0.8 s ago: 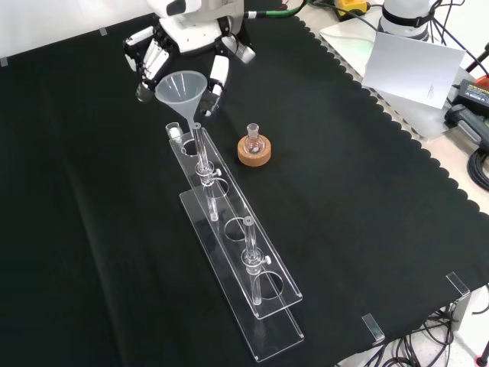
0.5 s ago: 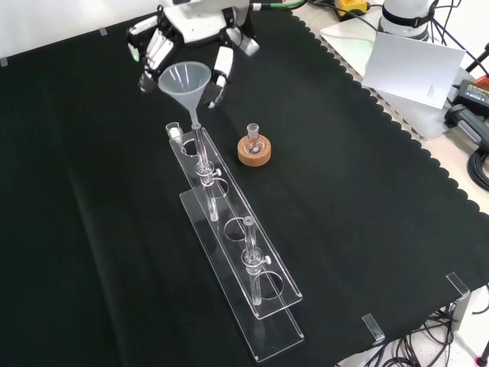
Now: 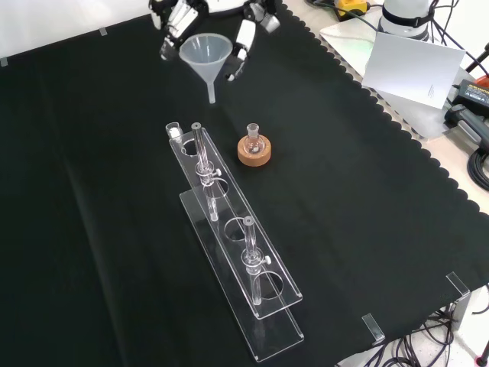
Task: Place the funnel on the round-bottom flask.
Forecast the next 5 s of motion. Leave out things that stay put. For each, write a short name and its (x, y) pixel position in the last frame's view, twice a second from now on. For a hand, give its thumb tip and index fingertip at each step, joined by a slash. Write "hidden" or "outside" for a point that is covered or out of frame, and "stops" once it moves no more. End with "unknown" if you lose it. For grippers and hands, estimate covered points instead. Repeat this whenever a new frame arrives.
translucent plastic funnel: (207, 57) (224, 52) (235, 56) (242, 64) (247, 71) (250, 78) (254, 84) (252, 88) (248, 88) (247, 90) (245, 94)
white five-fingered robot hand: (228, 78)/(166, 57) (244, 72)/(185, 50) (255, 76)/(198, 54) (260, 83)/(208, 61) (264, 90)/(213, 69) (268, 96)/(217, 76) (271, 102)/(221, 83) (269, 105)/(218, 87) (265, 105)/(215, 87) (263, 107)/(214, 89) (262, 110)/(213, 94)

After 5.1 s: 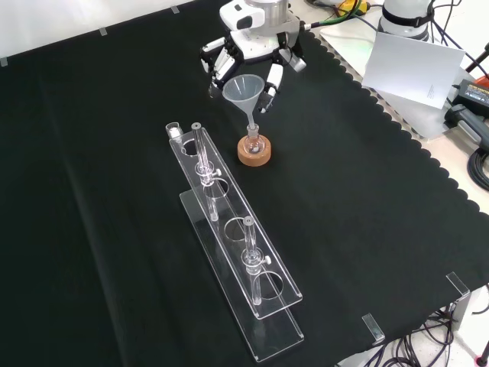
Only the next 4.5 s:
translucent plastic funnel: (245, 95) (246, 99) (246, 103) (248, 106) (247, 108) (247, 111) (247, 112) (246, 111) (248, 112) (250, 113)
white five-fingered robot hand: (261, 111)/(212, 95) (262, 115)/(214, 99) (261, 119)/(215, 104) (262, 122)/(217, 106) (262, 124)/(217, 109) (262, 126)/(217, 111) (261, 127)/(217, 113) (260, 126)/(215, 112) (262, 128)/(217, 113) (264, 130)/(220, 115)

